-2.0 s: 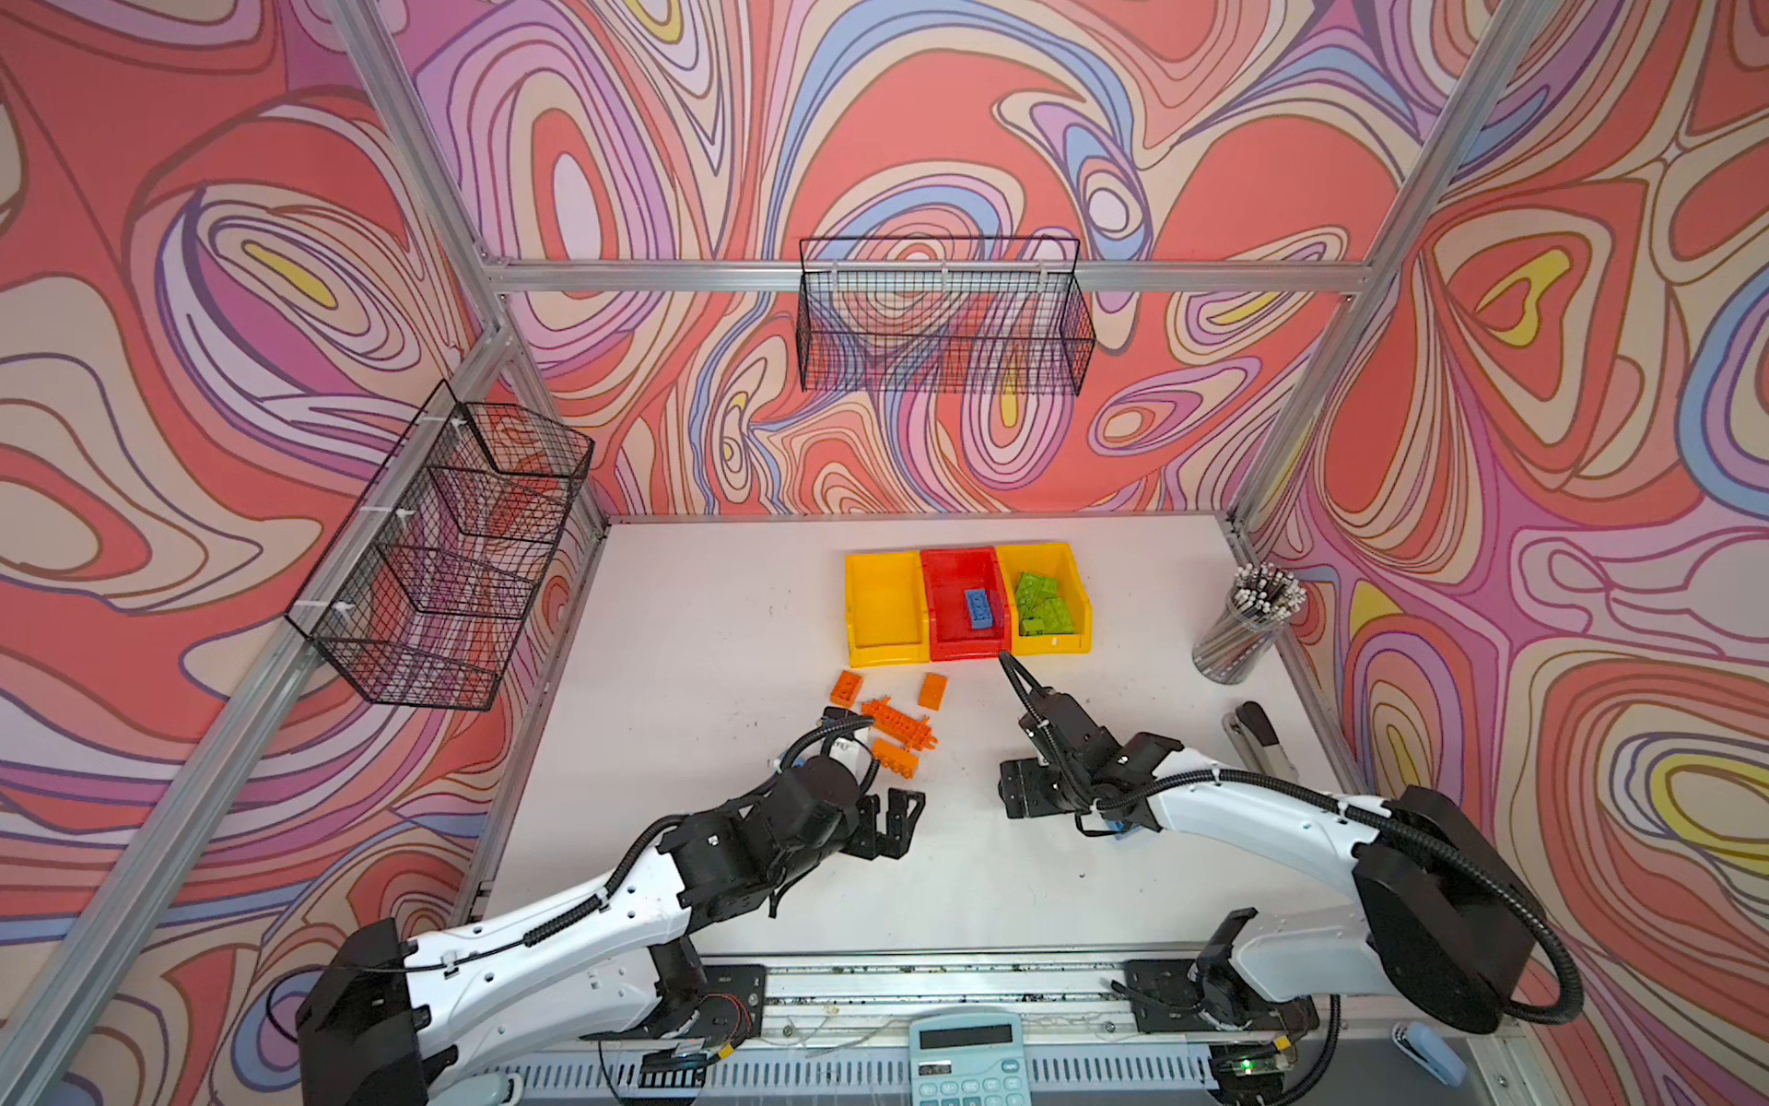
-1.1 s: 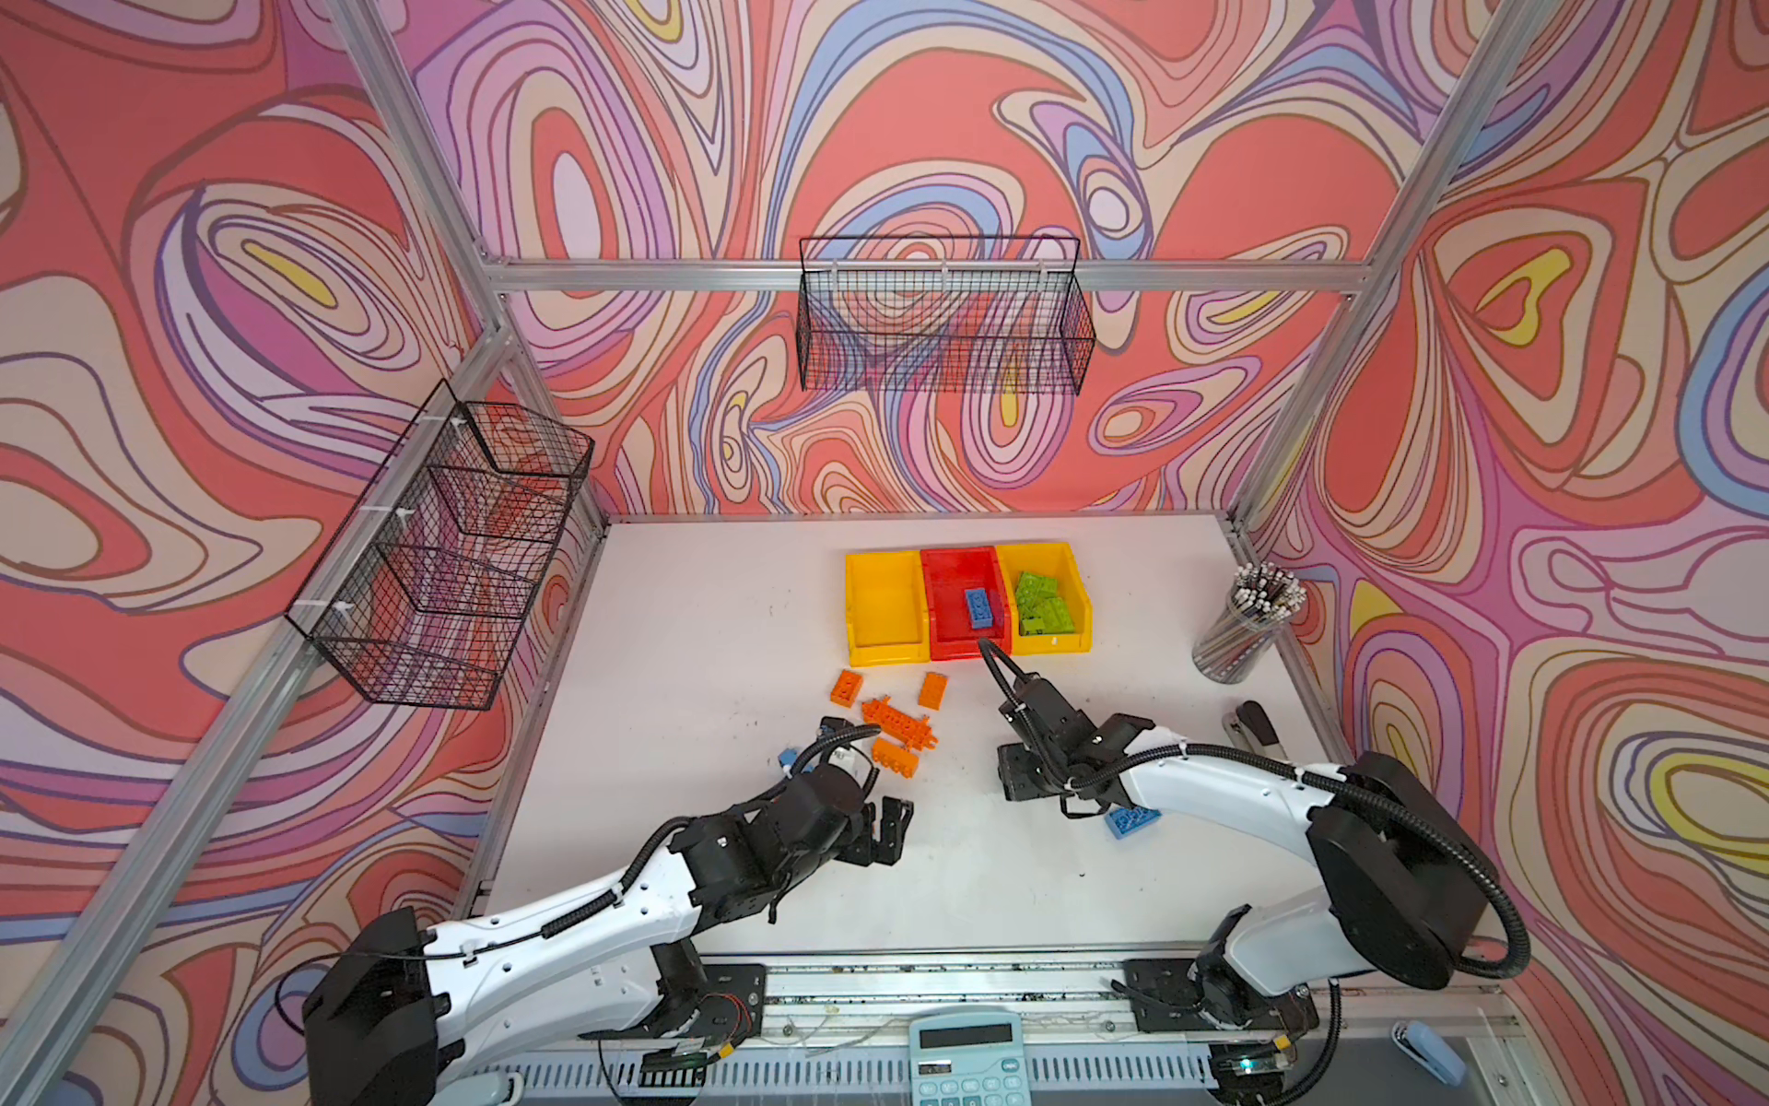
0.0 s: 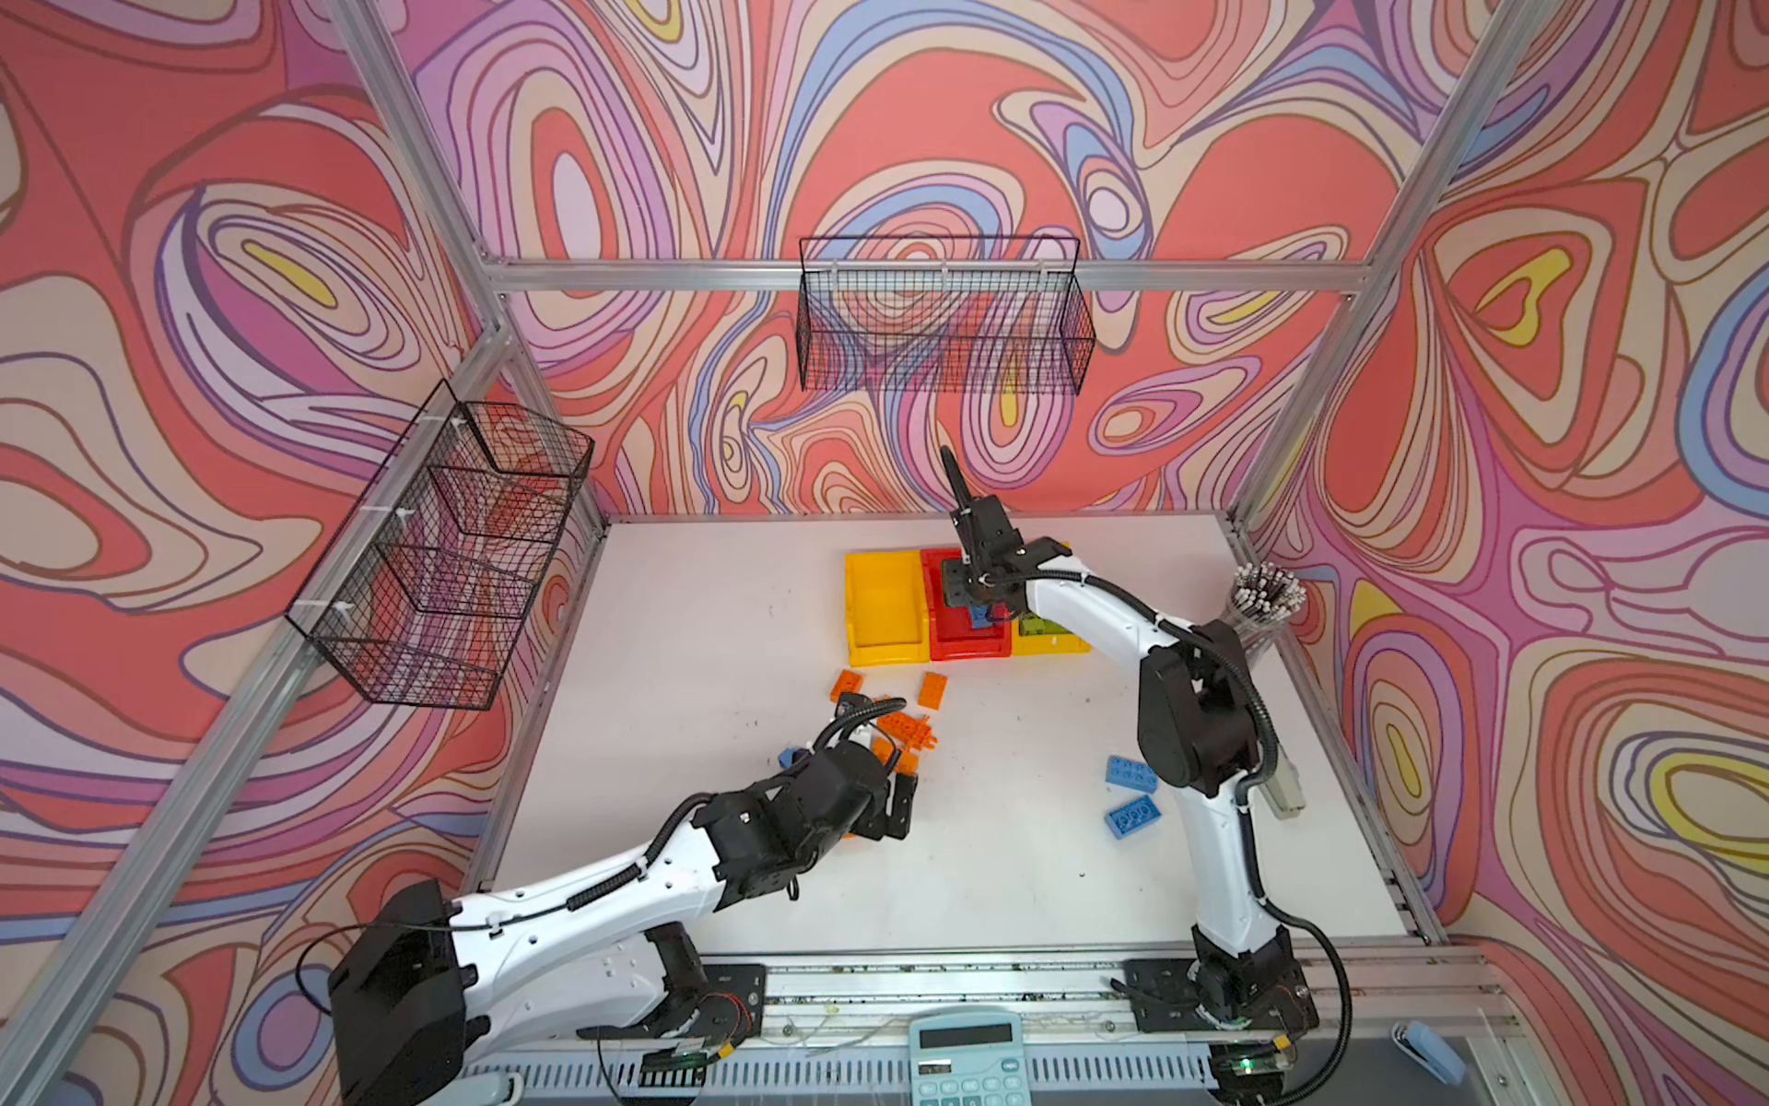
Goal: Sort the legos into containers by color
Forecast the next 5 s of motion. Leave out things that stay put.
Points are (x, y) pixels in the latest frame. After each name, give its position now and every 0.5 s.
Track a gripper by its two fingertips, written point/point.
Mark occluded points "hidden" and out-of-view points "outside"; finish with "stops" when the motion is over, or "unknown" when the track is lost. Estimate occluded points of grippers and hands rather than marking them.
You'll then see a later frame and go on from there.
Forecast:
blue lego brick: (1131, 771) (1131, 771) (1131, 771) (1131, 771) hidden hidden hidden hidden hidden (962, 594) (962, 594)
left gripper: (915, 780)/(904, 835) (912, 777)/(901, 832) (940, 785)/(920, 841) (962, 794)/(937, 843) (962, 794)/(937, 843) (959, 792)/(934, 843) (953, 787)/(930, 841) (938, 779)/(921, 834) (921, 773)/(908, 828) (917, 770)/(903, 825) (935, 773)/(917, 826)
right gripper: (945, 578)/(951, 606) (940, 567)/(948, 608) (1028, 661)/(1031, 705) (1075, 720)/(1068, 766) (1085, 723)/(1073, 766) (1090, 731)/(1078, 769) (1073, 706)/(1063, 738) (1014, 624)/(1007, 653) (972, 572)/(967, 604) (982, 572)/(981, 612) (1034, 650)/(1031, 696)

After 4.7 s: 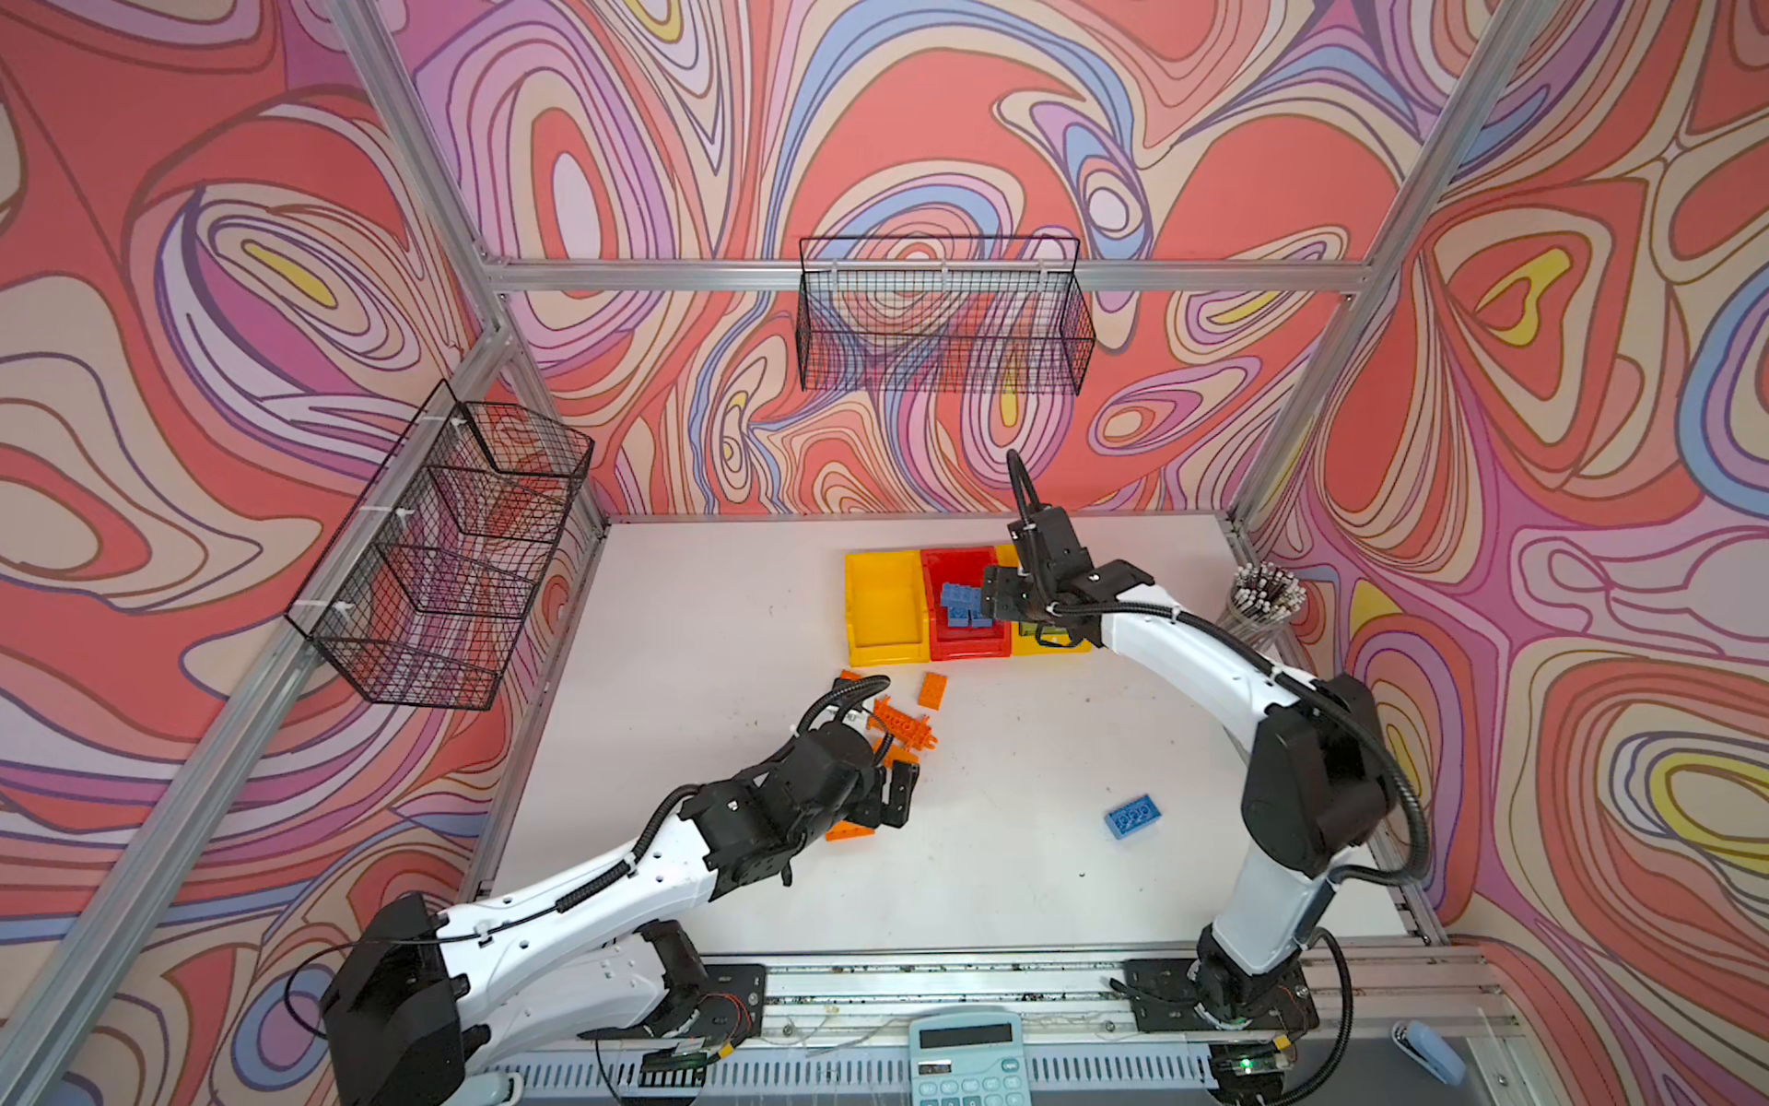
blue lego brick: (1131, 816) (1131, 816) (1131, 816) (1131, 816) hidden hidden hidden (973, 628) stops
left gripper: (915, 769)/(901, 824) (952, 778)/(930, 827) (968, 785)/(946, 832) (973, 785)/(951, 832) (969, 784)/(947, 831) (948, 773)/(930, 824) (902, 765)/(894, 820) (872, 766)/(871, 823) (894, 761)/(890, 819) (917, 759)/(911, 818) (924, 764)/(917, 820)
right gripper: (987, 572)/(987, 617) (1073, 711)/(1067, 758) (1119, 762)/(1100, 803) (1111, 783)/(1095, 816) (1095, 754)/(1083, 785) (1046, 660)/(1037, 691) (987, 593)/(984, 622) (957, 583)/(959, 615) (977, 592)/(978, 633) (1002, 630)/(1002, 676) (1010, 644)/(1008, 691)

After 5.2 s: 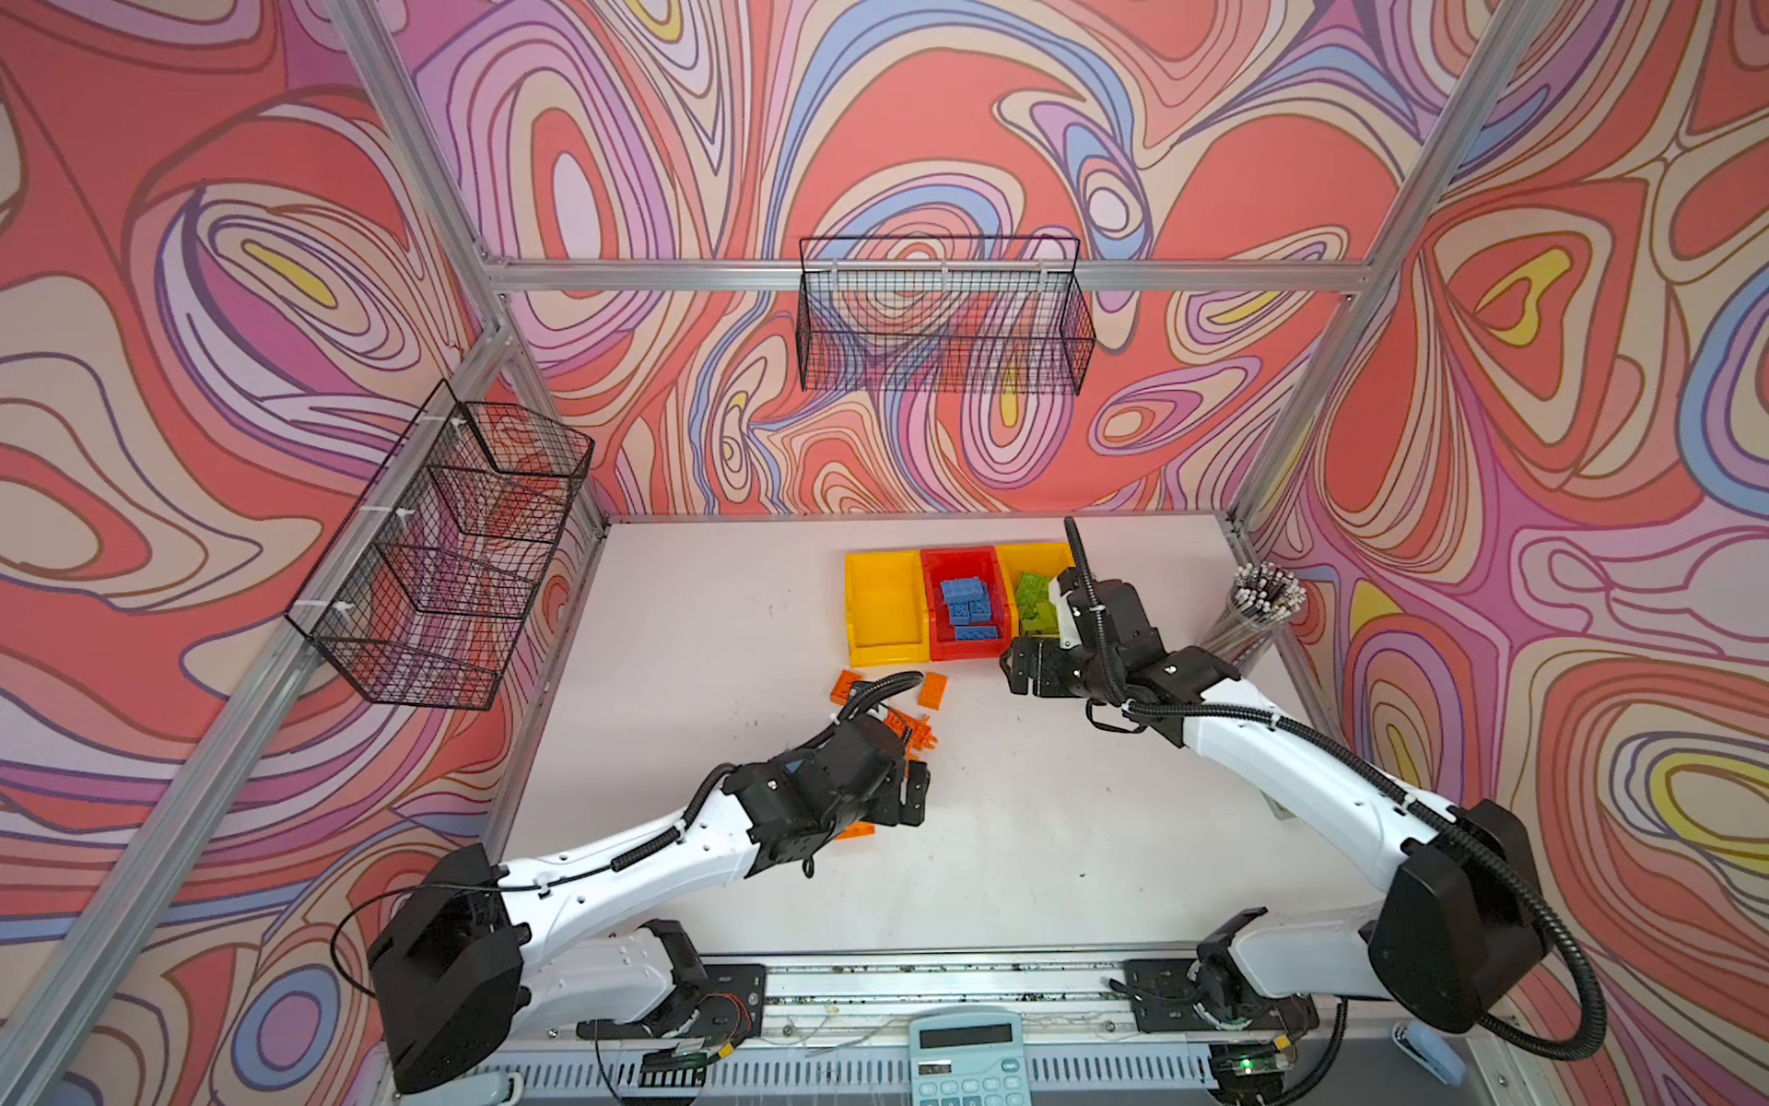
left gripper: (926, 766)/(918, 821) (920, 766)/(915, 824) (907, 760)/(901, 816) (887, 738)/(882, 788) (874, 739)/(869, 779) (871, 735)/(865, 769) (922, 665)/(914, 695) (974, 595)/(963, 620) (975, 586)/(966, 618) (900, 659)/(894, 698) (824, 749)/(832, 785)
right gripper: (1012, 644)/(1009, 691) (1012, 653)/(1009, 700) (1014, 655)/(1012, 702) (1017, 655)/(1014, 702) (1026, 661)/(1024, 709) (1036, 672)/(1036, 722) (1049, 679)/(1049, 730) (1062, 687)/(1062, 739) (1064, 687)/(1064, 740) (1049, 683)/(1049, 735) (1028, 683)/(1028, 735)

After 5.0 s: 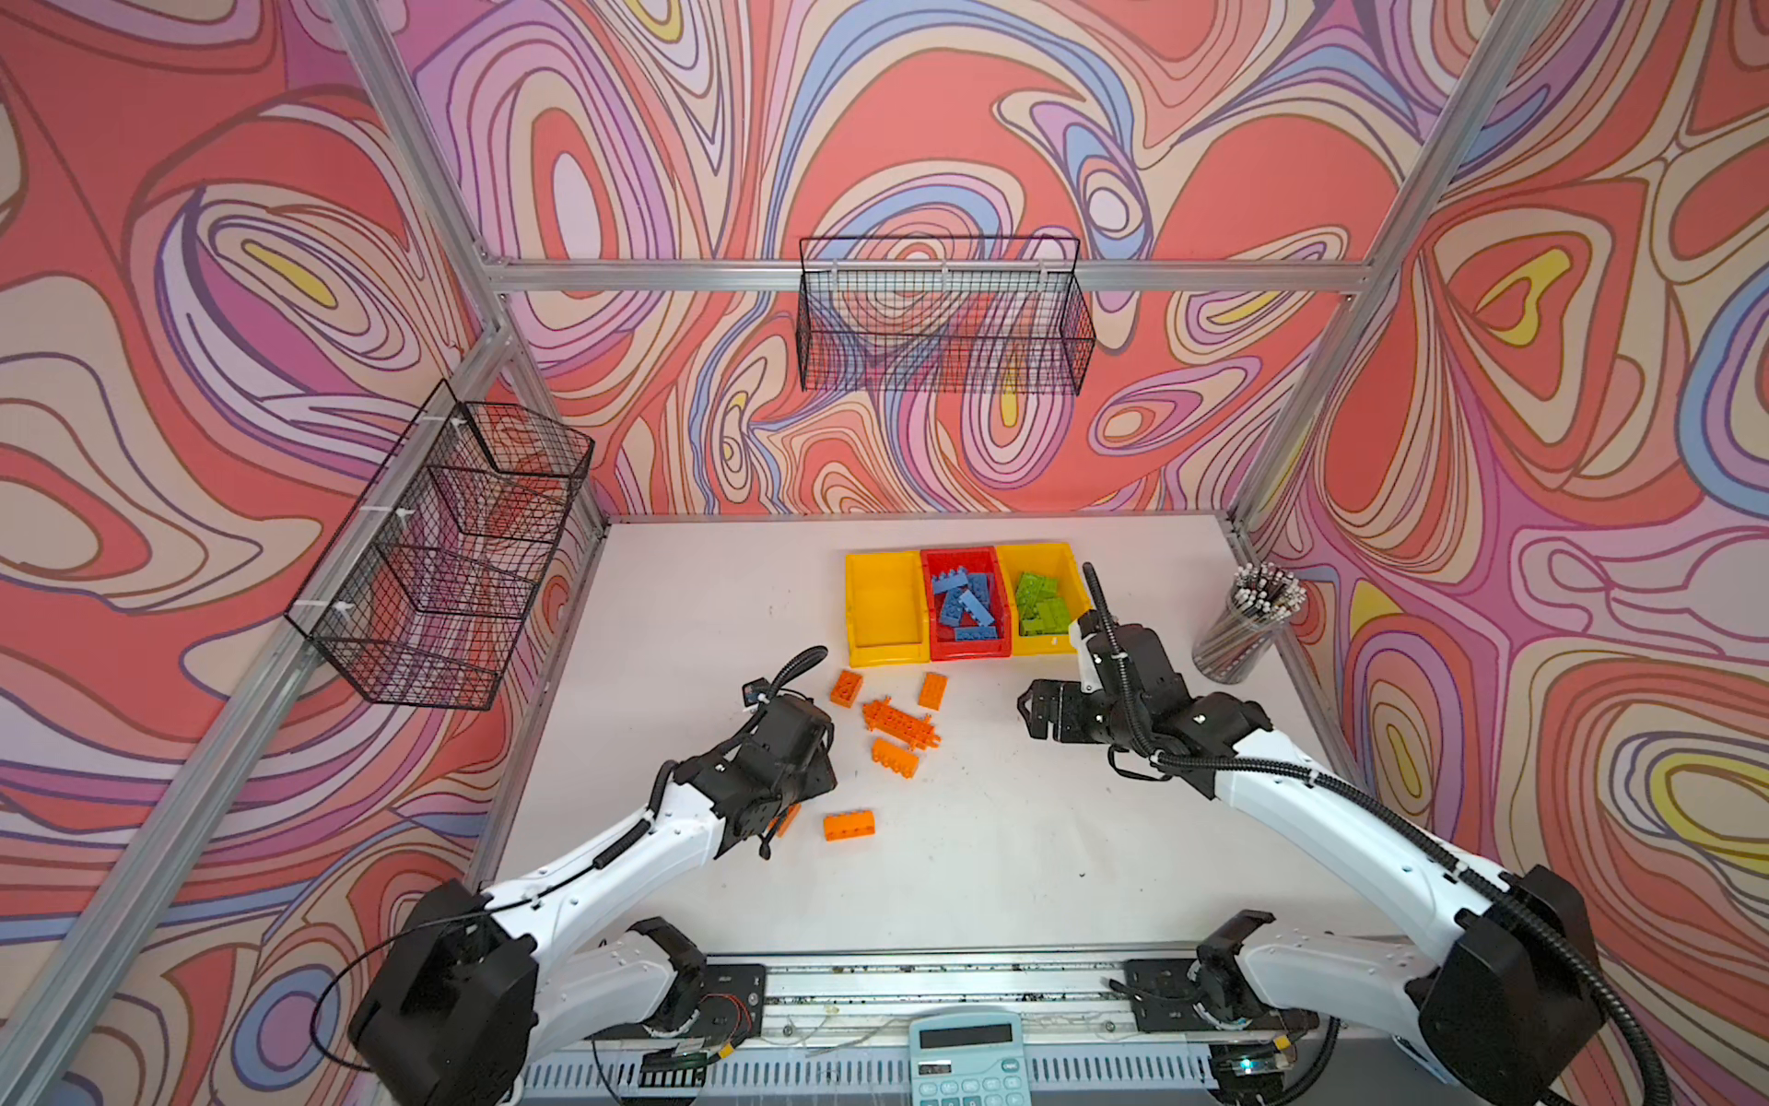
left gripper: (824, 749)/(832, 785) (821, 766)/(835, 794) (826, 749)/(837, 774) (886, 667)/(893, 694) (964, 593)/(967, 618) (991, 573)/(986, 606) (961, 590)/(958, 634) (893, 662)/(890, 706) (882, 679)/(877, 723) (868, 671)/(865, 711) (863, 669)/(857, 705)
right gripper: (1028, 683)/(1028, 735) (1034, 683)/(1036, 735) (1034, 688)/(1036, 738) (1036, 694)/(1038, 745) (1049, 697)/(1052, 749) (1058, 702)/(1061, 754) (1059, 702)/(1061, 755) (1041, 694)/(1044, 747) stops

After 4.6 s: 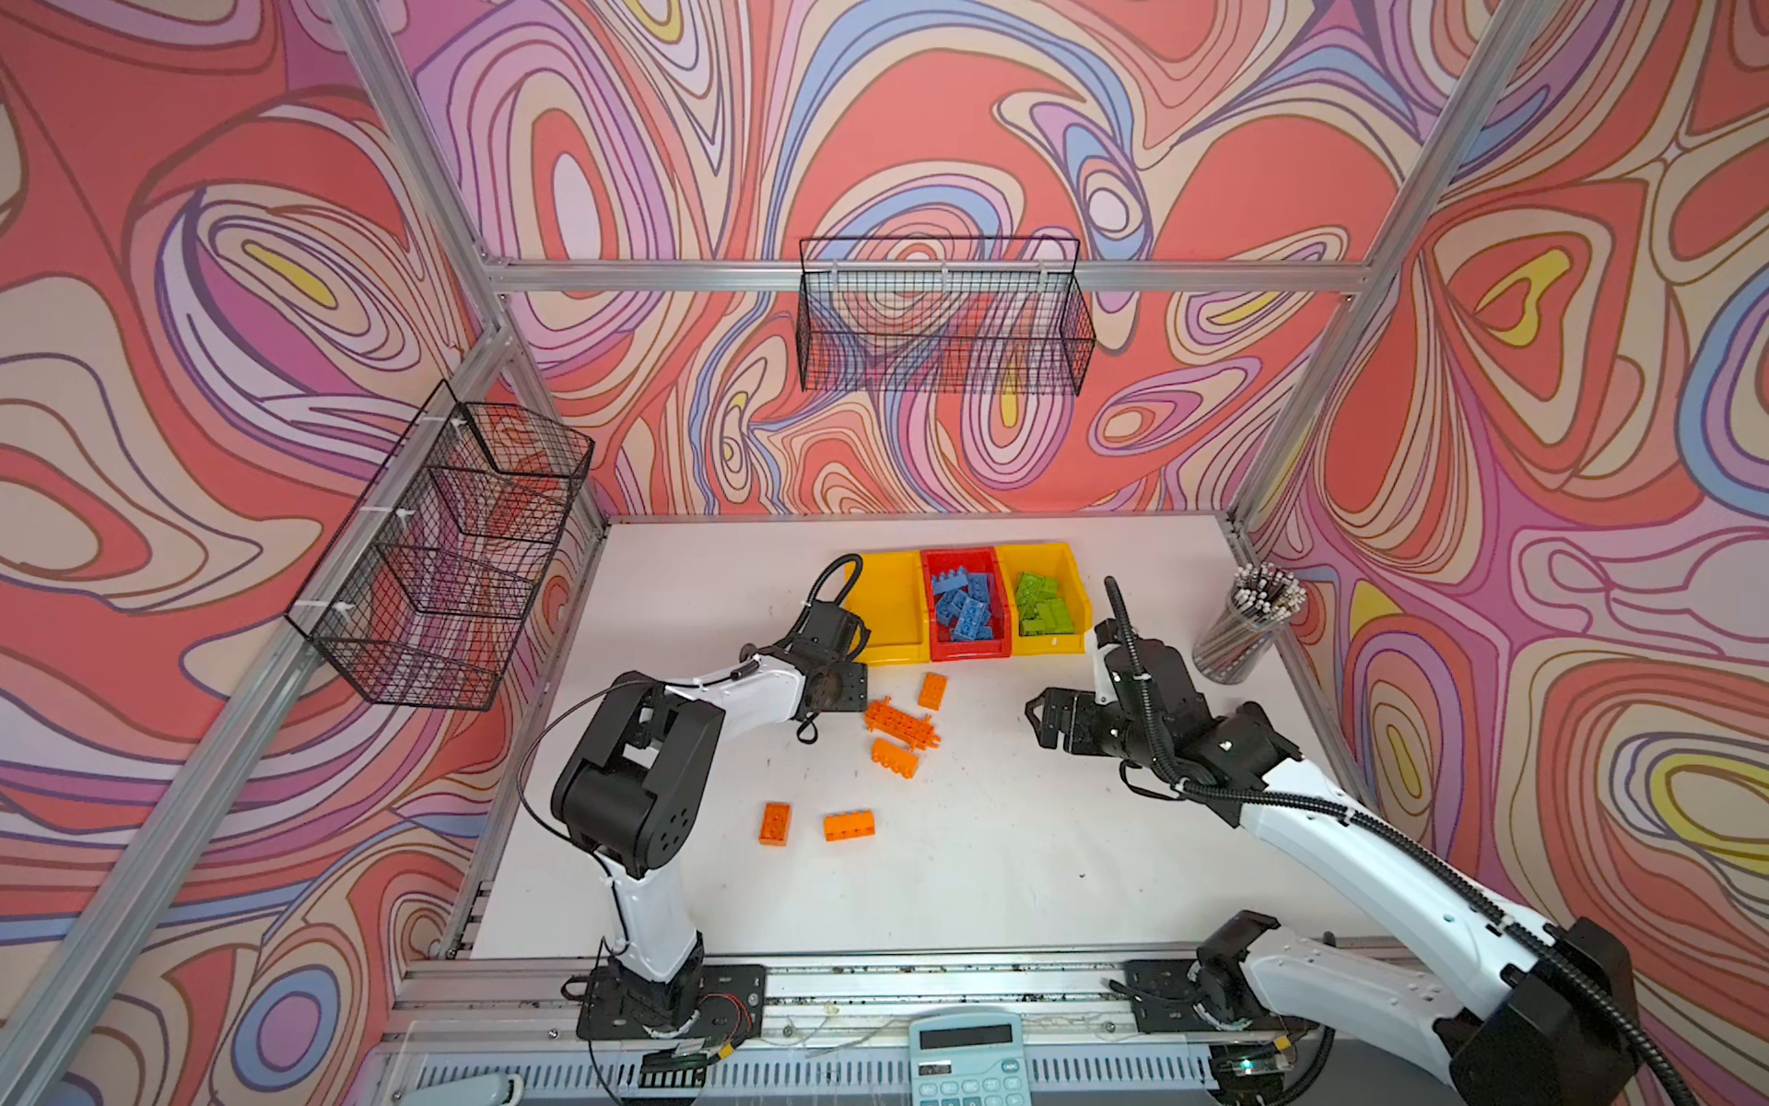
left gripper: (865, 669)/(862, 708) (862, 669)/(857, 705) (861, 664)/(858, 700) (892, 606)/(887, 641) (924, 574)/(921, 605) (914, 579)/(914, 616) (857, 639)/(857, 680) (807, 741)/(813, 788) (779, 796)/(788, 835) (779, 808)/(788, 843) (791, 798)/(798, 833)
right gripper: (1036, 691)/(1039, 744) (1036, 691)/(1039, 743) (1034, 688)/(1037, 741) (1036, 688)/(1041, 741) (1051, 688)/(1053, 741) (1051, 686)/(1051, 739) (1039, 675)/(1042, 727) (1006, 683)/(1014, 733) (978, 686)/(984, 735) (994, 684)/(1004, 734) (1014, 693)/(1025, 744)

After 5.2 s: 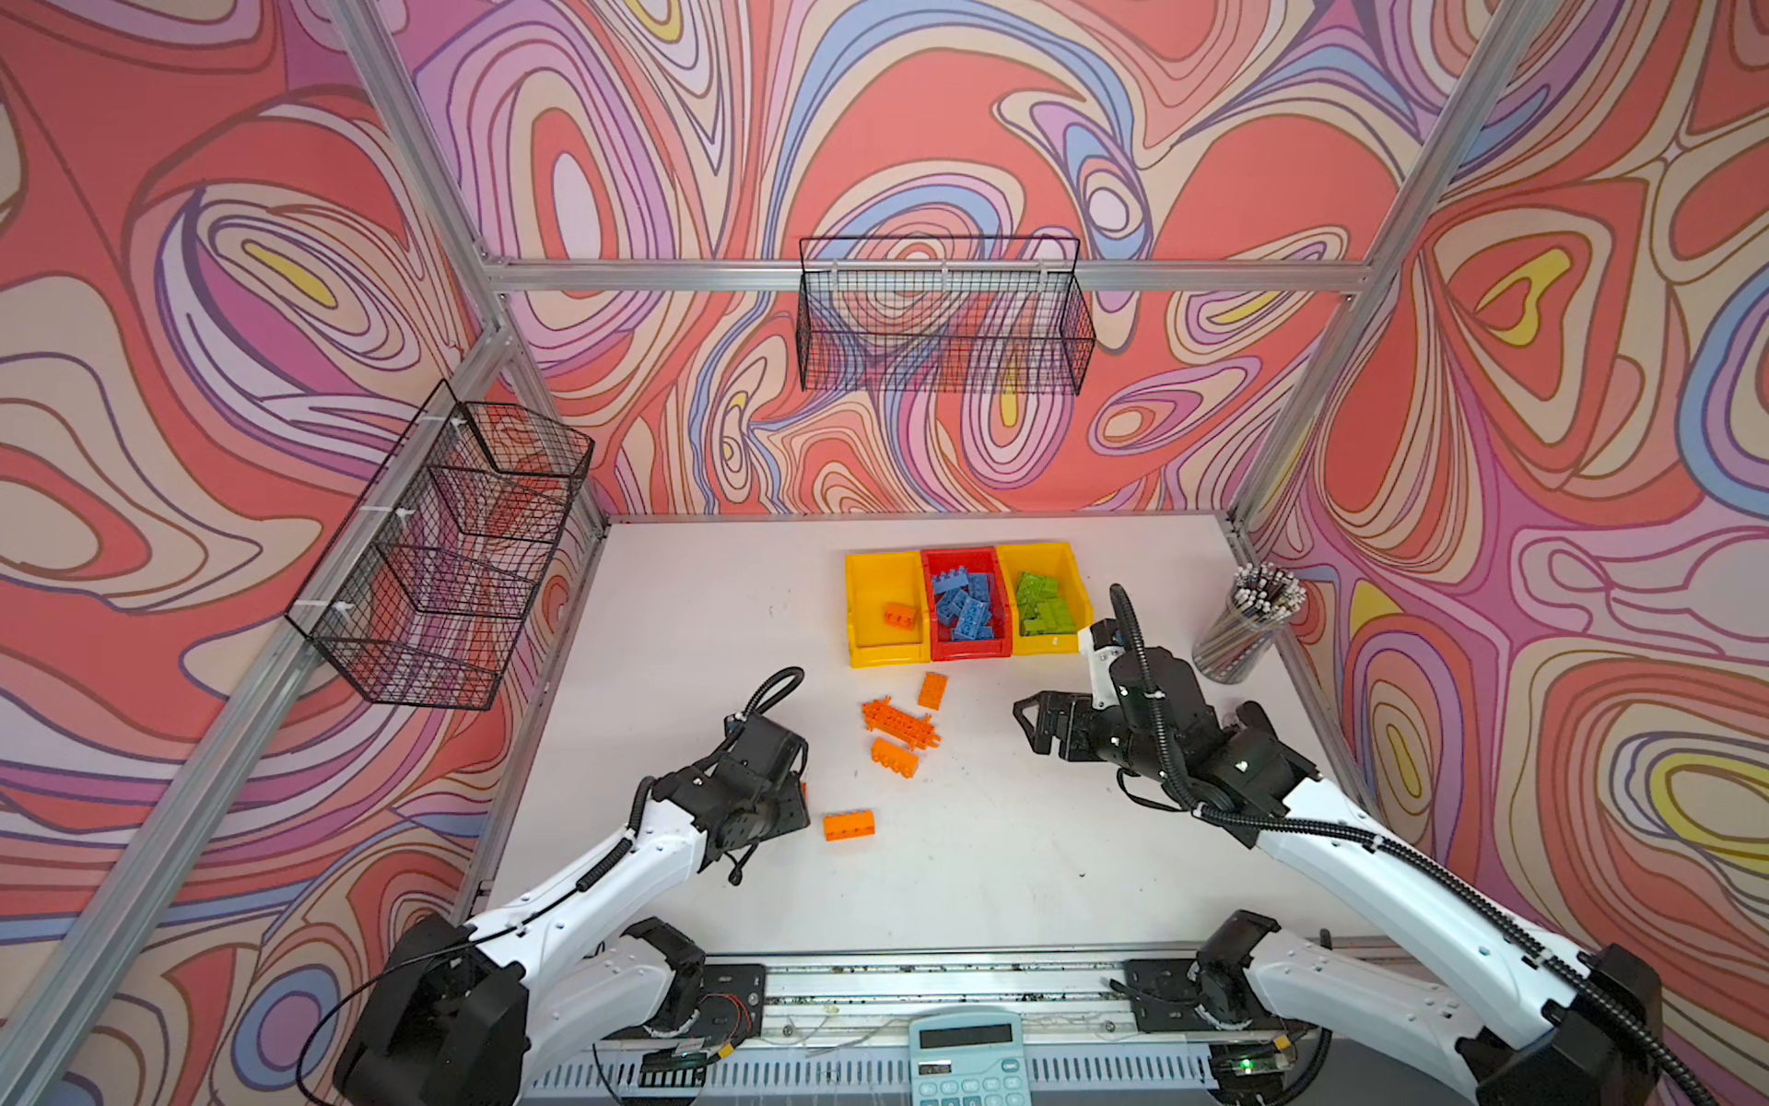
orange lego brick: (793, 805) hidden (815, 799) (849, 723) hidden hidden hidden (865, 597) stops
left gripper: (799, 788)/(804, 824) (818, 788)/(822, 822) (833, 774)/(835, 805) (874, 693)/(873, 723) (903, 591)/(902, 620) (904, 557)/(905, 590) (893, 624)/(895, 666) (884, 750)/(884, 795) (888, 808)/(888, 847) stops

